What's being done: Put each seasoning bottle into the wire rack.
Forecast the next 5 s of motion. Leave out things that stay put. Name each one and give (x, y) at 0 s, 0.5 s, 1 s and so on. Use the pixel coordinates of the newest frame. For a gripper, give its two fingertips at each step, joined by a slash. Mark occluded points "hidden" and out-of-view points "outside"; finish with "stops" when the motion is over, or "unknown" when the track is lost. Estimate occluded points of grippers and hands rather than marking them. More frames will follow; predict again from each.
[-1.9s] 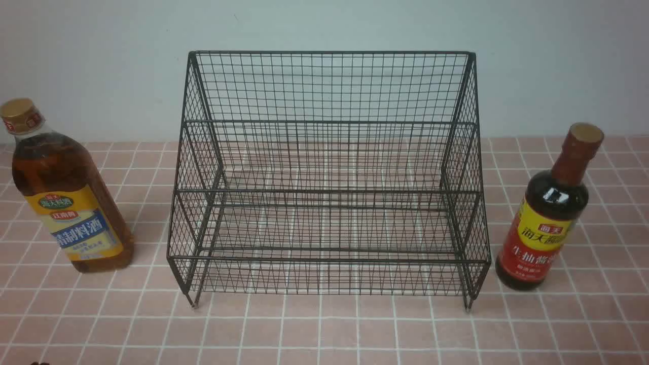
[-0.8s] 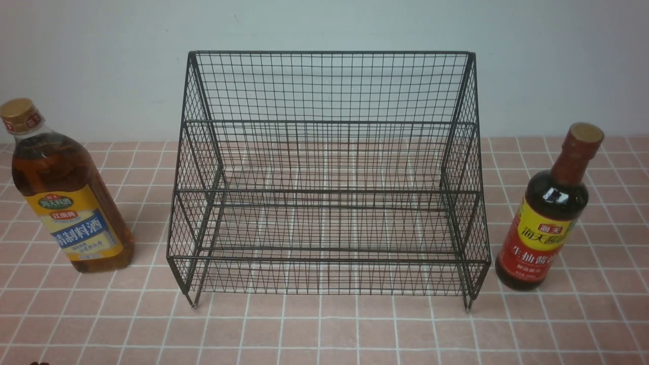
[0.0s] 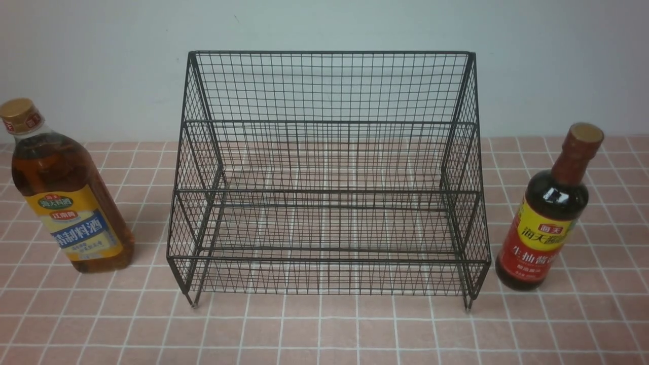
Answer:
amber cooking wine bottle: (69, 193) (69, 193) (69, 193) (65, 182) (56, 154) (46, 126) (65, 69) (165, 24) (232, 35) (253, 68) (254, 88)
left gripper: outside outside (41, 122)/(13, 103) (50, 112)/(25, 87) (40, 76)/(18, 54) (29, 39)/(11, 22) outside outside outside (259, 2)/(239, 0) (269, 19)/(245, 5)

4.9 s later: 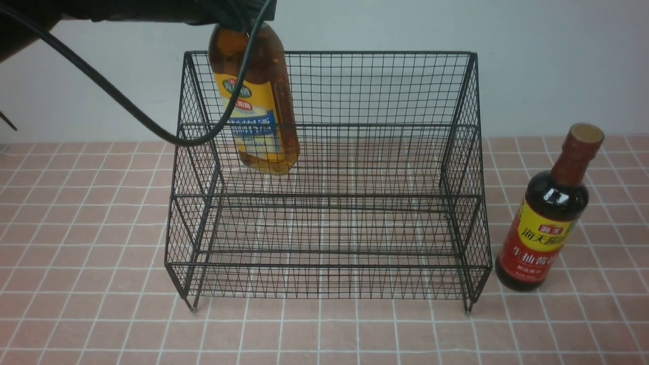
amber cooking wine bottle: (253, 86) (254, 97) (254, 107) (255, 118) (255, 118) (255, 118) (263, 107) (265, 113) stops
left gripper: (271, 14)/(246, 0) (263, 41)/(241, 23) (256, 67)/(235, 46) (248, 93)/(229, 69) (286, 120)/(260, 101) (290, 116)/(264, 97) (294, 109)/(268, 91) (272, 77)/(248, 56) (134, 105)/(145, 53) outside outside

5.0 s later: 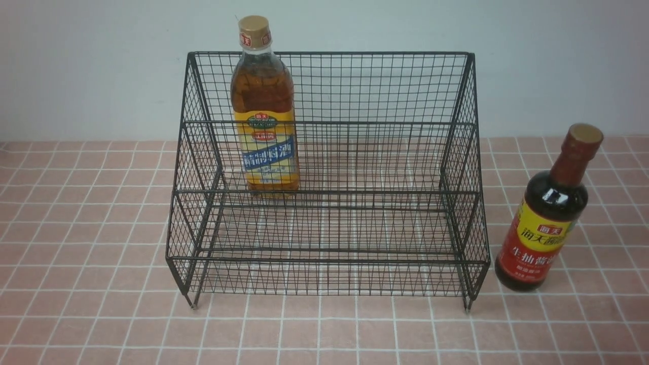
dark soy sauce bottle: (549, 214) (549, 214) (549, 214) (549, 214) (549, 214) (549, 214) (549, 214) (549, 214) (549, 214) (549, 214) (536, 134)

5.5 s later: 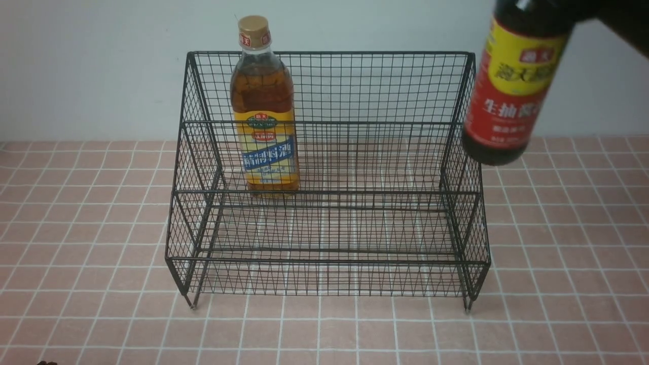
dark soy sauce bottle: (523, 55) (428, 89) (413, 124) (410, 150) (403, 163) stops
right gripper: outside (382, 8)/(424, 0) (394, 43)/(435, 34) (390, 79)/(431, 68) (384, 82)/(424, 67) (453, 53)/(462, 24) outside outside outside outside outside

